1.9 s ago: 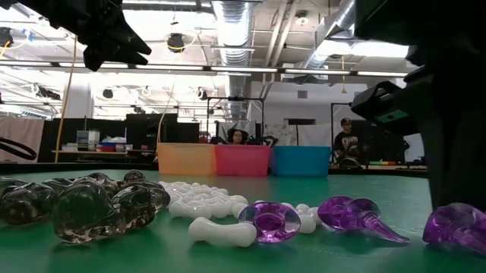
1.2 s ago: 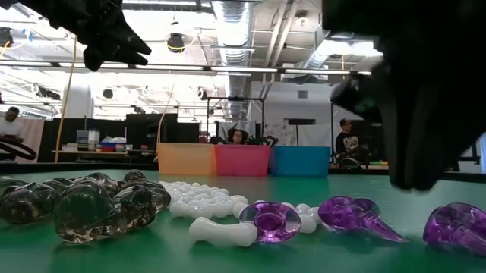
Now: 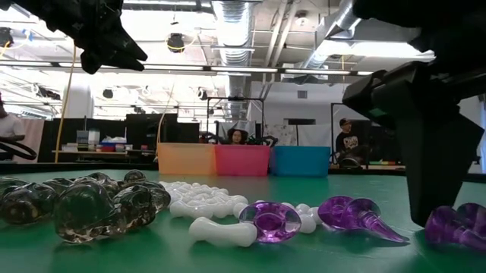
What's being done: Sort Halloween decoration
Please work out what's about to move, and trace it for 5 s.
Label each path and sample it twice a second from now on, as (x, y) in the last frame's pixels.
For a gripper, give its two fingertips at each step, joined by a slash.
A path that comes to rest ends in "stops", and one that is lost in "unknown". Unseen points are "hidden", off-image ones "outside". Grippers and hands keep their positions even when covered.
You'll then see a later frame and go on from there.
purple witch hat: (453, 229) (437, 227) (425, 225) (413, 223) (408, 222) (408, 222) (408, 222) (408, 222) (409, 221) (411, 218) (412, 216)
robot's left gripper: (143, 67)/(145, 59) (143, 67)/(146, 59) (143, 67)/(146, 59) (143, 67)/(146, 59) (143, 67)/(146, 59) (143, 67)/(146, 59) (143, 67)/(146, 59) (141, 69)/(145, 62) (138, 74)/(141, 67) stops
robot's right gripper: outside/(421, 227) (435, 228)/(431, 227) (365, 169)/(365, 169) (262, 130)/(262, 130) (244, 114)/(246, 113) (247, 105)/(247, 116) (340, 52)/(321, 81) (452, 120)/(408, 151) (417, 204)/(385, 214) (427, 226)/(412, 226) (407, 219)/(407, 219)

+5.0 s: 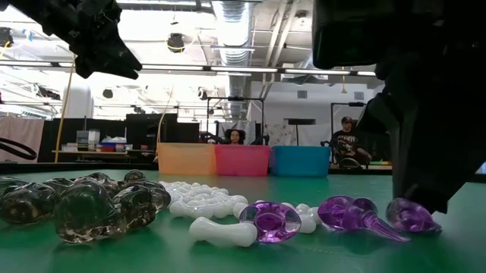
purple witch hat: (412, 216) (339, 190) (339, 190) (339, 190) (338, 190) (337, 189) (304, 168) (238, 127) hidden hidden hidden
robot's right gripper: (407, 219)/(407, 219) (328, 149)/(328, 149) (346, 149)/(332, 153) (348, 176)/(335, 174) (345, 183)/(332, 180) (340, 201)/(333, 198) (286, 168)/(286, 168) (235, 114)/(235, 114) (234, 114)/(239, 115) (265, 60)/(254, 81) (360, 29)/(323, 62)

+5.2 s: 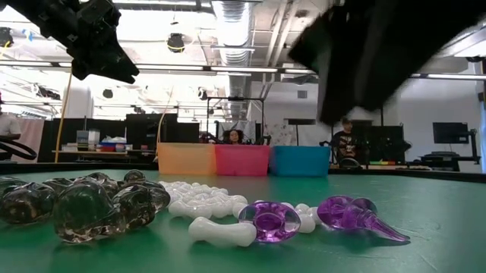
purple witch hat: (339, 212) (338, 211) (336, 210) (322, 208) (308, 206) (308, 206) (308, 205) (306, 205) (289, 201) (268, 192) (264, 190)
purple witch hat: (368, 219) (378, 219) (384, 219) stops
purple witch hat: (270, 222) (270, 222) (270, 222) (263, 223) (256, 223) stops
robot's right gripper: (366, 98)/(326, 118) (367, 193)/(329, 193) (369, 247)/(336, 238) (356, 231)/(356, 231) (310, 136)/(303, 141) (334, 192)/(303, 191) (313, 185)/(290, 186) (311, 197)/(298, 196) (293, 193)/(293, 193) (261, 149)/(261, 150) (235, 120)/(231, 128)

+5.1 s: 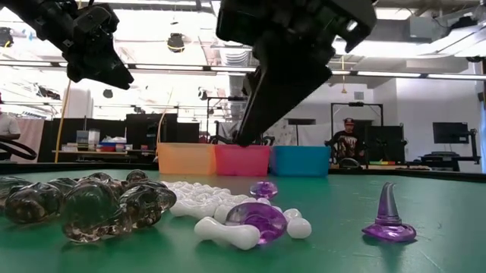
purple witch hat: (264, 190) (264, 190) (258, 183) (243, 161) hidden hidden hidden hidden hidden hidden hidden
purple witch hat: (388, 218) (388, 218) (388, 218) (388, 218) (388, 218) (388, 218) (388, 218) (388, 218) (396, 221) (394, 223) (348, 214)
robot's right gripper: (246, 134)/(239, 142) (261, 196)/(257, 193) (254, 189)/(254, 189) (227, 145)/(227, 145) (232, 120)/(232, 120) (236, 123)/(239, 125) (299, 61)/(283, 86) (373, 109)/(329, 126) (410, 161)/(358, 169) (423, 248)/(381, 239) (378, 236)/(377, 236)

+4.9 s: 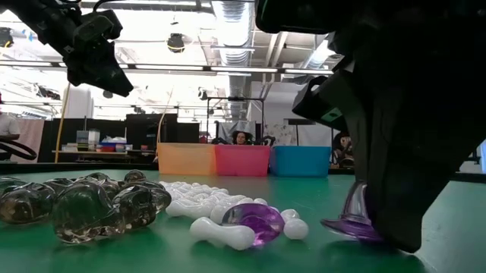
purple witch hat: (355, 216) (318, 208) (318, 208) (318, 208) (329, 211) (297, 184) (261, 155) (240, 137) hidden hidden hidden
robot's right gripper: (384, 241)/(384, 241) (341, 172)/(341, 172) (313, 97)/(293, 114) (346, 166)/(306, 172) (335, 212)/(317, 209) (312, 197)/(310, 197) (258, 131)/(258, 131) (234, 125)/(234, 125) (234, 127)/(241, 127) (194, 49)/(191, 68) (205, 86)/(204, 95)

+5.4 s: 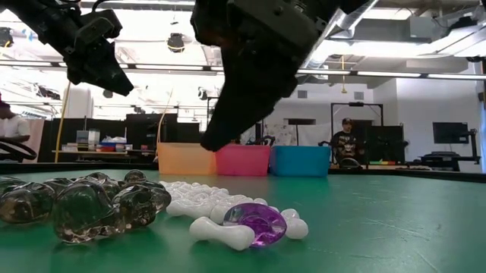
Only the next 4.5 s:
white toy bone: (204, 189) (215, 189) (219, 189) hidden hidden hidden hidden hidden hidden hidden
white toy bone: (216, 193) (252, 192) (262, 192) (262, 192) (262, 192) (262, 192) (262, 192) (262, 181) (261, 167) (260, 153)
robot's right gripper: (206, 142)/(211, 146) (206, 194)/(216, 192) (216, 193)/(217, 193) (222, 143)/(222, 143) (276, 113)/(276, 113) (291, 128)/(294, 127) (262, 121)/(264, 126) (257, 190)/(259, 190) (260, 203)/(260, 202) (257, 156)/(257, 156)

